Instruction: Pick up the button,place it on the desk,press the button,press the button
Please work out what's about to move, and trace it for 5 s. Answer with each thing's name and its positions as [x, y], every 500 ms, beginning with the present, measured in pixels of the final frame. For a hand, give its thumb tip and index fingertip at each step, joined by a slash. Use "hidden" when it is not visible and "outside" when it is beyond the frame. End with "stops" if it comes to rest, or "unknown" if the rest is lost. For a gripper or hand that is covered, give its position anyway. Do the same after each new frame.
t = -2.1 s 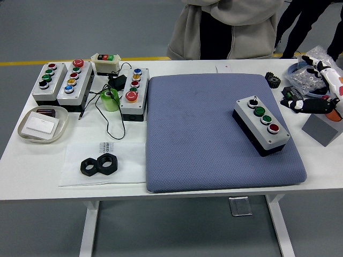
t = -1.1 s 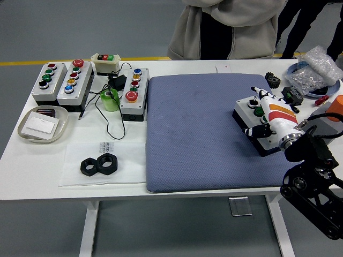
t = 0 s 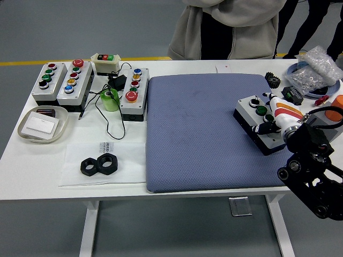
grey four-button control box: [263, 125] [264, 125] [263, 126] [258, 130] [253, 139] [248, 147] stops
right robot hand: [252, 129]/[264, 95] [253, 130]/[265, 99] [255, 134]/[265, 103] [254, 141]/[258, 108] [253, 152]/[245, 118] [251, 162]/[235, 128] [252, 163]/[231, 131] [253, 163]/[231, 131] [253, 164]/[231, 132] [254, 163]/[232, 130] [255, 161]/[229, 127]
human hand on the left: outside outside outside outside outside outside outside [30, 10]/[42, 11] outside [27, 0]/[38, 7] [23, 0]/[34, 5]

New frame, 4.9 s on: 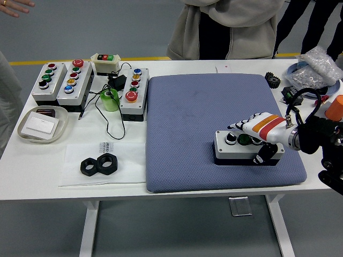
right robot hand: [255, 161]/[228, 127] [254, 153]/[233, 115] [250, 119]/[247, 77] [270, 99]/[277, 73] [268, 122]/[271, 104] [265, 139]/[267, 125] [265, 147]/[268, 134] [266, 151]/[271, 138] [265, 148]/[269, 135] [257, 146]/[260, 134] [251, 147]/[254, 135]
human hand on the left: [23, 0]/[34, 5] outside [3, 25]/[6, 27] outside [21, 17]/[44, 8] [19, 20]/[39, 14] outside outside outside outside outside

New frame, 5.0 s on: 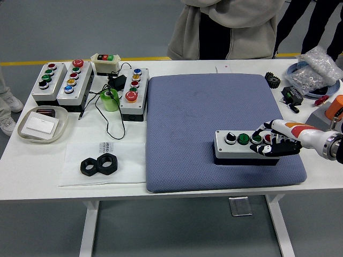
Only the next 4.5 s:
right robot hand: [251, 147]/[254, 135] [251, 154]/[256, 141] [262, 126]/[265, 112] [275, 97]/[279, 80] outside outside [342, 112]/[330, 88] [341, 110]/[324, 85] [339, 109]/[321, 87] [338, 109]/[319, 88]

